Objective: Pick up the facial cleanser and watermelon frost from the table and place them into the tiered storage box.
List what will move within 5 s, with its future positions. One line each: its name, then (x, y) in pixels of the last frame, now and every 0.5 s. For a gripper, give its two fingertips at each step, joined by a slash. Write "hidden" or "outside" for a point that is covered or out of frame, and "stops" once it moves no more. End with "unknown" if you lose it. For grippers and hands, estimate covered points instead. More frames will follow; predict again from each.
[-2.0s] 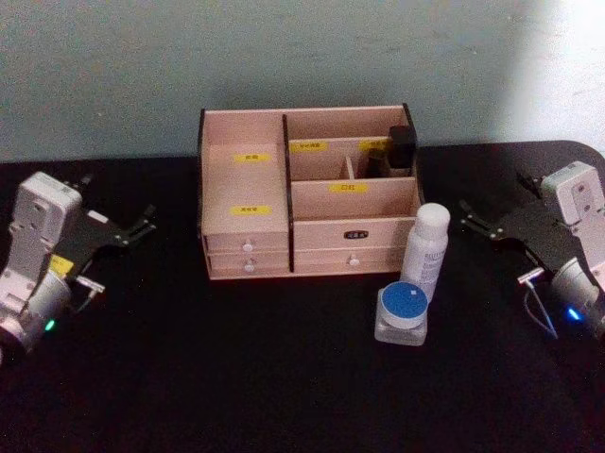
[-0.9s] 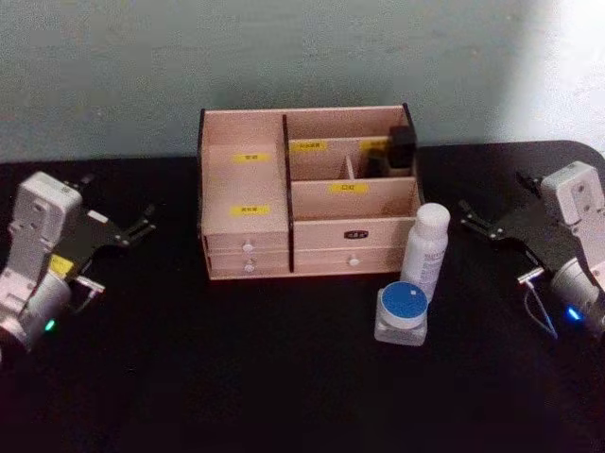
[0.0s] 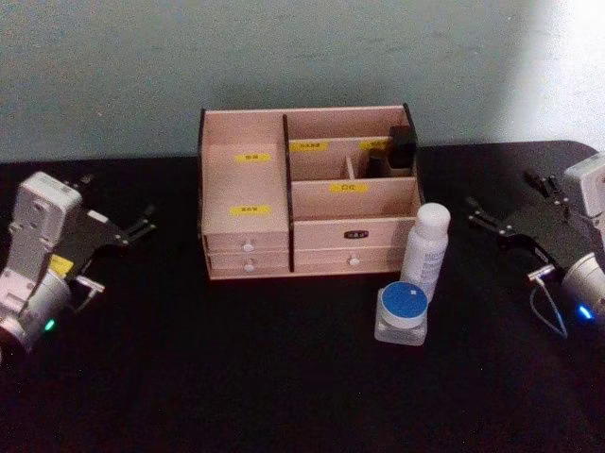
robot's right gripper: (474, 200)/(529, 172) (490, 218)/(546, 193) (481, 252)/(534, 226) (452, 274)/(499, 244) (426, 284)/(471, 251) (422, 277)/(467, 244) (417, 269)/(462, 237) (412, 261)/(455, 229) (405, 257)/(449, 227) (402, 257)/(445, 227) (400, 257)/(443, 227)

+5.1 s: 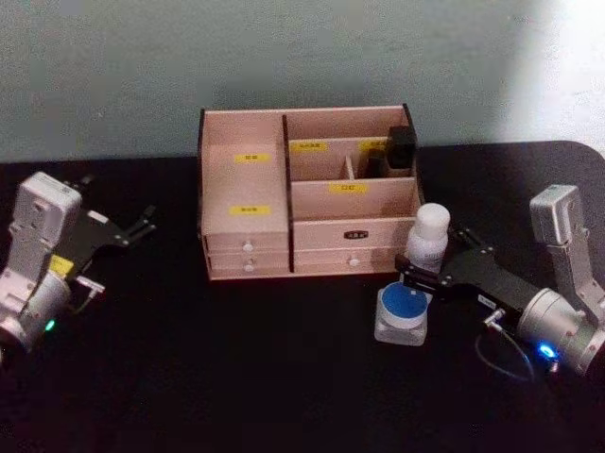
white spray bottle: (424, 254) (424, 254) (425, 254) (425, 253) (427, 250) (434, 236) (434, 210) (418, 189) (401, 171) (386, 153) (373, 139)
robot's right gripper: (400, 257)/(443, 228) (401, 257)/(444, 228) (406, 252)/(437, 230) (409, 250)/(434, 232) (409, 249)/(435, 231) (419, 233)/(446, 214) (419, 202)/(446, 183) (401, 183)/(427, 163) (382, 167)/(406, 147) (370, 147)/(395, 128) (356, 134)/(381, 115)

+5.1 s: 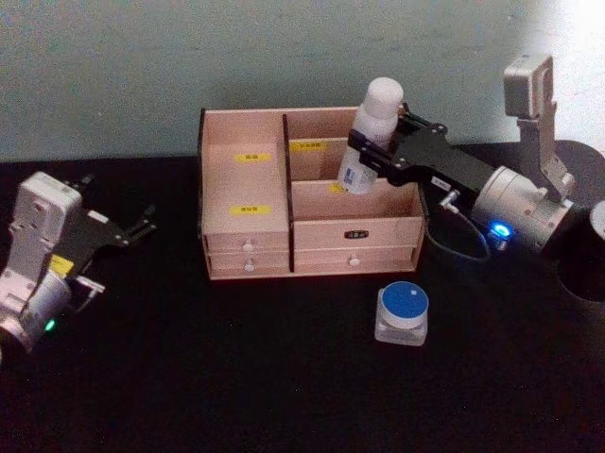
white spray bottle: (371, 136) (359, 124) (348, 119) (340, 117) (336, 119) (333, 126) (331, 133) (330, 138) (330, 143) (330, 147) (329, 152)
robot's right gripper: (354, 131)/(378, 111) (342, 119)/(367, 100) (332, 114)/(356, 95) (324, 113)/(348, 94) (320, 115)/(344, 97) (317, 122)/(340, 104) (314, 129)/(337, 112) (314, 135)/(337, 118) (315, 136)/(338, 120) (315, 136)/(339, 119) (309, 142)/(347, 114)

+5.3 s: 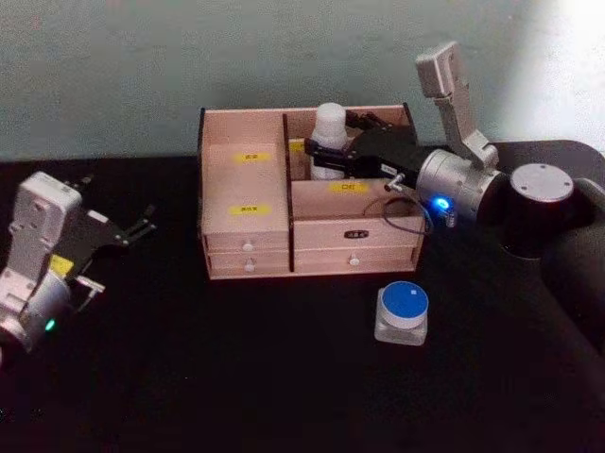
robot's right gripper: (309, 142)/(347, 114) (311, 141)/(349, 112) (337, 143)/(378, 111) (367, 185)/(408, 148) (390, 257)/(427, 217) (394, 296)/(431, 256) (398, 313)/(433, 273) (398, 321)/(432, 281) (396, 322)/(431, 282) (392, 322)/(426, 282) (390, 321)/(424, 282)

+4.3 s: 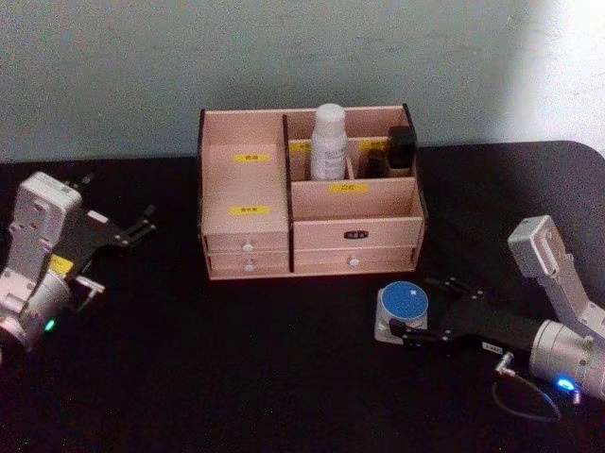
robot's right gripper: (394, 322)/(428, 282) (391, 321)/(424, 282) (389, 321)/(423, 283) (388, 320)/(421, 282) (388, 320)/(422, 282) (389, 317)/(420, 283) (390, 315)/(417, 284) (391, 313)/(416, 286) (392, 314)/(416, 286) (392, 314)/(416, 286) (390, 311)/(414, 282)

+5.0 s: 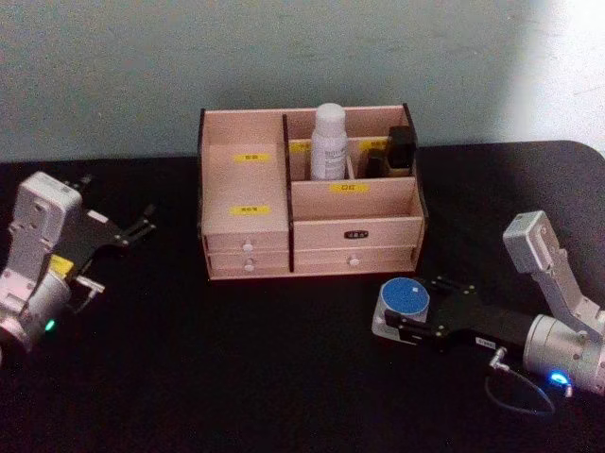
clear jar with blue lid: (401, 310) (396, 302) (386, 291) (367, 273) (348, 257) (328, 244) (309, 232) (289, 221) (271, 210) (261, 200) (255, 195)
robot's right gripper: (390, 311)/(414, 282) (385, 303)/(408, 272) (375, 294)/(397, 260) (357, 278)/(377, 242) (336, 262)/(356, 225) (319, 247)/(338, 210) (296, 237)/(314, 199) (272, 226)/(290, 188) (260, 214)/(278, 177) (249, 204)/(267, 168) (244, 200)/(263, 166)

